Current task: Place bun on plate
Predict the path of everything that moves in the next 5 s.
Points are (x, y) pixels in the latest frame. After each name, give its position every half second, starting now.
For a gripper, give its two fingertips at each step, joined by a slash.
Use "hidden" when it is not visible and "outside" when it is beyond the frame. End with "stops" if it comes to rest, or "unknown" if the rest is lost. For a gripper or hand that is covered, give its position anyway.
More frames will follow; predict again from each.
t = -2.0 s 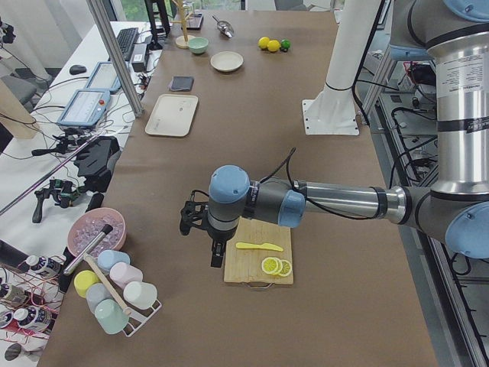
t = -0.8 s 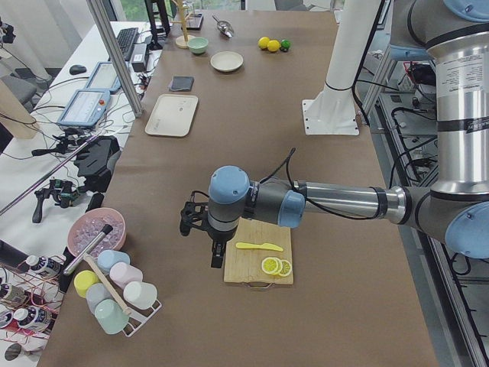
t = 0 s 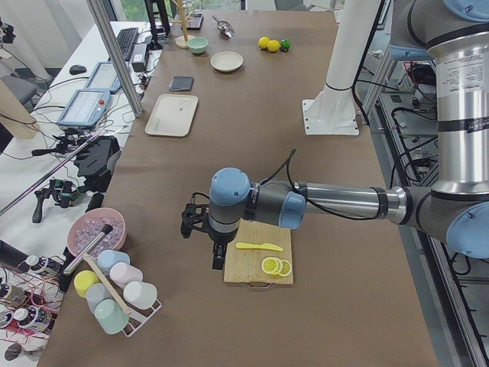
robot's left gripper: (217, 265)/(221, 237) (217, 265)/(221, 237) (217, 265)/(221, 237) (217, 263)/(221, 236) (217, 258)/(222, 230) (214, 251)/(220, 223) (209, 252)/(217, 225) (209, 253)/(217, 226) (208, 252)/(217, 225) (207, 250)/(215, 223) (204, 245)/(212, 218)
robot's right gripper: (244, 2)/outside (244, 2)/outside (244, 2)/outside (243, 1)/outside outside outside (236, 3)/outside (232, 20)/(230, 15) (231, 37)/(230, 32) (231, 50)/(231, 44) (233, 55)/(233, 49)

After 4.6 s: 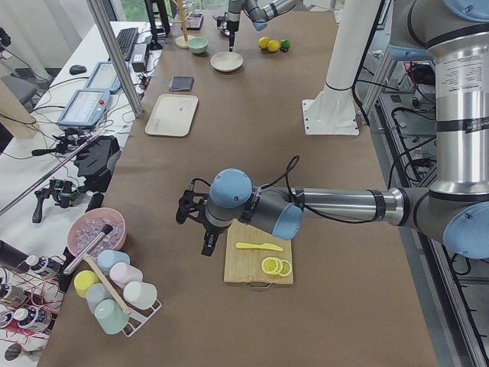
round cream plate: (227, 61) (230, 60) (232, 59) (228, 55) (226, 56) (226, 68) (230, 85) (234, 101) (238, 112) (240, 114) (241, 115)
robot's left gripper: (206, 249)/(214, 222) (202, 243)/(210, 216) (200, 239)/(208, 212) (199, 236)/(207, 209) (199, 229)/(206, 203) (204, 218)/(207, 193) (210, 211)/(212, 189) stops
robot's right gripper: (231, 52)/(231, 46) (233, 56)/(233, 51) (232, 54)/(232, 53) (229, 46)/(229, 46) (224, 46)/(224, 46) (229, 60)/(229, 60) (236, 78)/(237, 77) (240, 95)/(241, 94) (242, 101)/(242, 101) (244, 103)/(244, 103) (244, 105)/(246, 101)

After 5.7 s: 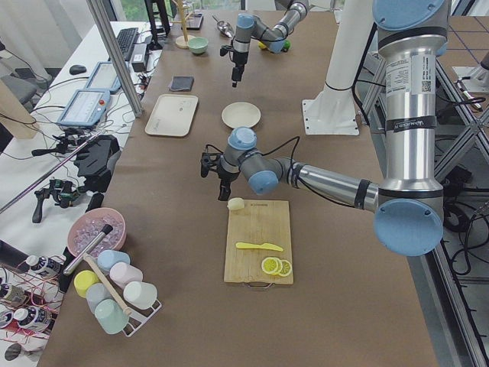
pale bun: (236, 204) (236, 204) (236, 204) (236, 204) (236, 204) (236, 204) (235, 202) (233, 197) (226, 172) (219, 147) (221, 124)
robot's left gripper: (221, 198)/(222, 179) (227, 199)/(228, 181) (233, 205)/(234, 187) (235, 210)/(236, 192) (235, 211)/(236, 195) (236, 210)/(236, 199) (236, 208)/(236, 201) (234, 204)/(235, 198) (228, 191)/(229, 186) (216, 160)/(216, 155) (221, 126)/(221, 121)
robot's right gripper: (233, 85)/(238, 80) (230, 79)/(234, 73) (229, 76)/(233, 70) (229, 76)/(233, 70) (230, 76)/(233, 70) (230, 76)/(234, 70) (230, 76)/(234, 70) (230, 76)/(234, 70) (230, 76)/(234, 70) (228, 72)/(232, 66) (227, 60)/(230, 53)

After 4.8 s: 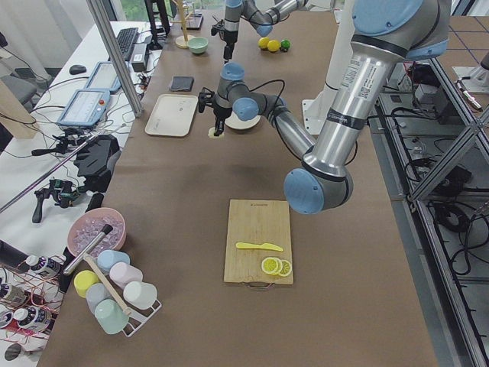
pale bun: (215, 133) (227, 114) (235, 109) (239, 112) (244, 115) (244, 115) (244, 115) (244, 115) hidden hidden hidden
robot's left gripper: (216, 138)/(216, 133) (228, 116)/(228, 111) (239, 109)/(239, 105) (245, 115)/(245, 110) (245, 118)/(245, 113) (245, 116)/(245, 105) (234, 117)/(235, 104) (221, 126)/(223, 114) (208, 145)/(211, 131) (176, 186)/(187, 168) (164, 246)/(177, 223)
robot's right gripper: (227, 67)/(231, 61) (228, 48)/(230, 41) (234, 32)/(234, 26) (237, 26)/(237, 21) (237, 25)/(237, 19) (236, 23)/(237, 17) (233, 12)/(235, 7) (233, 10)/(235, 4) (234, 10)/(236, 4) stops

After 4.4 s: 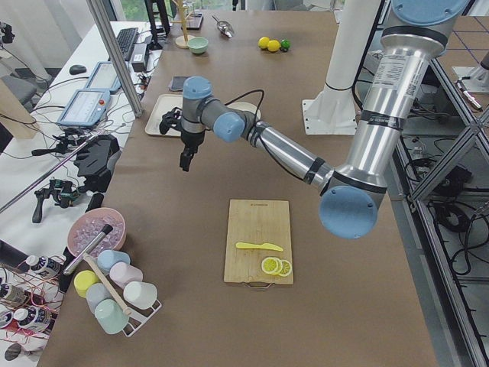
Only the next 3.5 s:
robot's left gripper: (186, 171)/(194, 154) (163, 233)/(176, 211) (172, 258)/(184, 233) (181, 265)/(191, 238) (182, 266)/(191, 239) stops

